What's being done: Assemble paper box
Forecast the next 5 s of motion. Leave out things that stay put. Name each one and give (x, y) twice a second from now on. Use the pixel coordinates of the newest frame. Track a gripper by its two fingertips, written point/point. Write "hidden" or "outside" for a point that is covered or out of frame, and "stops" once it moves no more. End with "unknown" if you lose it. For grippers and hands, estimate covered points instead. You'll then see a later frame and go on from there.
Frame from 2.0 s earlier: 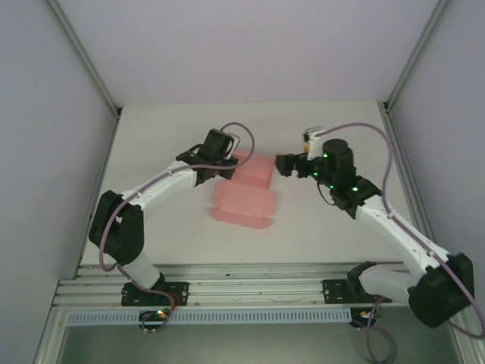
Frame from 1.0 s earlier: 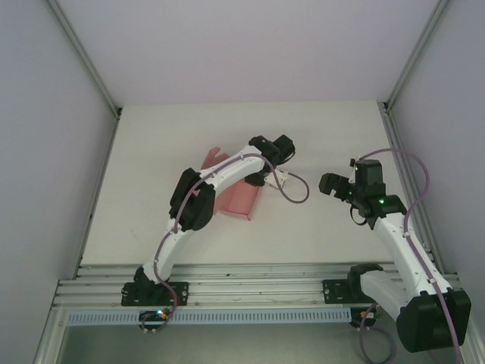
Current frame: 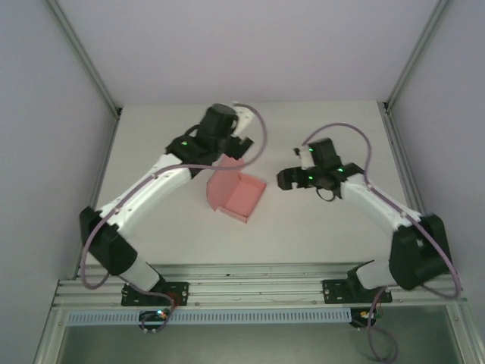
pink paper box: (236, 187) (236, 187) (245, 176) (255, 176) (259, 179) (259, 179) (259, 179) (261, 177) (262, 171) (264, 160) (264, 161)
robot's left gripper: (218, 115)/(244, 135) (160, 176)/(190, 172) (159, 180)/(188, 174) (164, 177)/(192, 171) (194, 166)/(220, 170) (222, 147)/(240, 160) (233, 155)/(238, 159) (239, 160)/(239, 160) (241, 150)/(242, 150) (245, 138)/(245, 138) (248, 142)/(248, 142)
robot's right gripper: (282, 178)/(305, 173) (249, 179)/(262, 170) (260, 178)/(263, 177) (278, 190)/(282, 189) (273, 184)/(297, 182) (272, 164)/(292, 152) (277, 163)/(288, 155) (286, 164)/(290, 162) (288, 157)/(288, 157) (288, 143)/(288, 143) (287, 147)/(288, 147)

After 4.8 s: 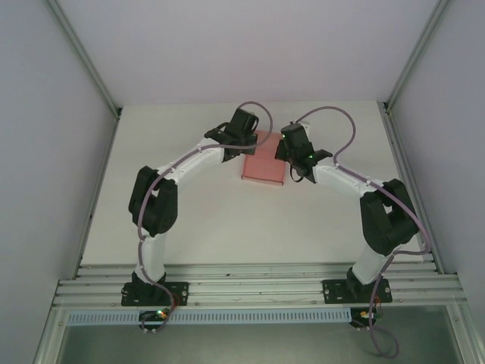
pink paper box: (265, 157) (263, 166) (260, 176) (260, 184) (261, 191) (261, 197) (261, 196) (261, 195) (261, 195) (258, 195) (255, 192)
robot's left gripper: (247, 139)/(247, 139) (248, 150)/(248, 150) (243, 169)/(254, 171) (234, 166)/(259, 172) (222, 164)/(248, 163) (227, 183)/(248, 179) (237, 195)/(251, 192) (243, 192)/(249, 191) (240, 190)/(243, 188) (237, 189)/(239, 188) (235, 188)/(238, 186)
robot's right gripper: (288, 144)/(288, 144) (287, 155)/(287, 155) (285, 168)/(285, 168) (286, 176)/(286, 176) (286, 182)/(287, 182) (286, 193)/(290, 193) (290, 206)/(300, 205) (288, 205)/(315, 202) (281, 189)/(304, 192) (271, 193)/(287, 199) (266, 187)/(274, 192)

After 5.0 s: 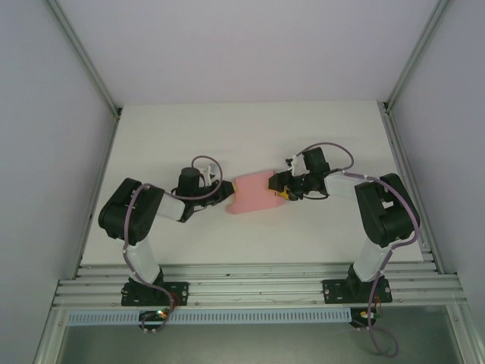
pink paper box: (255, 192) (254, 188) (261, 188) (268, 187) (271, 185) (265, 186) (256, 191) (253, 198) stops
robot's left gripper: (235, 188)/(238, 186) (229, 176)/(242, 172) (248, 172)/(265, 196) (254, 178)/(260, 202) (257, 180)/(260, 191) (247, 184)/(250, 195) (244, 190)/(247, 199) (242, 197)/(245, 206) (243, 196)/(245, 205) stops
robot's right gripper: (266, 187)/(274, 192) (267, 182)/(272, 186) (283, 173)/(288, 180) (282, 180)/(287, 189) (282, 180)/(287, 193) (303, 160)/(319, 176) (295, 173)/(314, 165) (279, 178)/(291, 168) (272, 183)/(278, 176) (273, 183)/(275, 181) (277, 183)/(277, 183)

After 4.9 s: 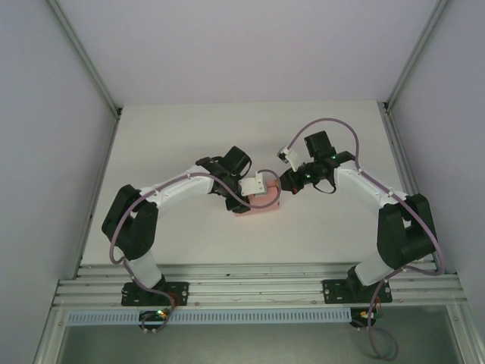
robot's left gripper: (246, 195)/(248, 205) (247, 194)/(249, 204) (247, 193)/(249, 203) (245, 190)/(249, 201) (245, 189)/(249, 200) (247, 188)/(251, 200) (250, 187)/(253, 198) (250, 187)/(254, 198) (250, 187)/(254, 199) (250, 187)/(253, 198) (249, 177)/(258, 201)

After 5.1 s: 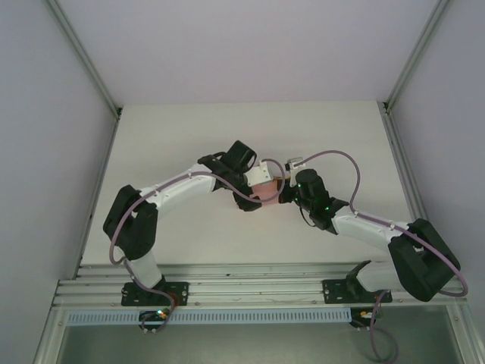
robot's left gripper: (251, 175)/(259, 201) (224, 164)/(244, 183) (222, 175)/(236, 186) (225, 177)/(234, 184) (233, 176)/(235, 178) (234, 177)/(234, 177) (233, 177)/(233, 177) (234, 179)/(234, 179) (235, 179)/(235, 179) (238, 181)/(238, 181) (239, 182)/(239, 182)
robot's right gripper: (281, 179)/(281, 179) (280, 179)/(280, 179) (279, 179)/(279, 179) (278, 179)/(278, 179) (278, 180)/(278, 180) (277, 179)/(277, 179) (276, 181)/(276, 181) (276, 180)/(276, 180) (276, 181)/(277, 181) (265, 191)/(284, 185) (279, 175)/(303, 176)

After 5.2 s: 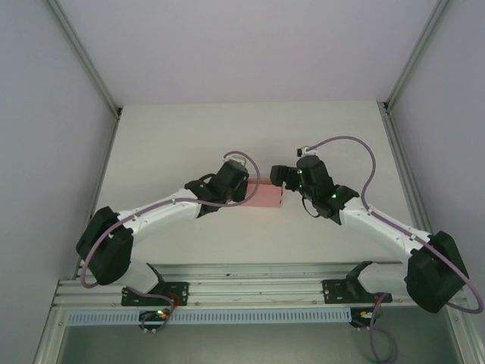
pink paper box: (261, 193) (262, 194) (262, 195) (262, 195) (263, 193) (265, 191) (266, 190) (266, 190) (266, 189) (266, 182) (267, 175)
robot's left gripper: (239, 182)/(240, 182) (237, 189)/(242, 191) (229, 184)/(251, 191) (231, 189)/(246, 190) (243, 183)/(244, 183) (241, 180)/(247, 181) (221, 167)/(246, 170) (168, 172)/(195, 167) (155, 181)/(182, 174) (152, 182)/(180, 175) (151, 184)/(179, 177)
robot's right gripper: (278, 168)/(302, 170) (279, 178)/(299, 182) (279, 180)/(295, 185) (279, 181)/(293, 186) (282, 179)/(286, 180) (281, 176)/(287, 177) (275, 165)/(299, 167) (260, 186)/(266, 160) (263, 192)/(264, 168) (265, 190)/(264, 181) (263, 170)/(263, 161)

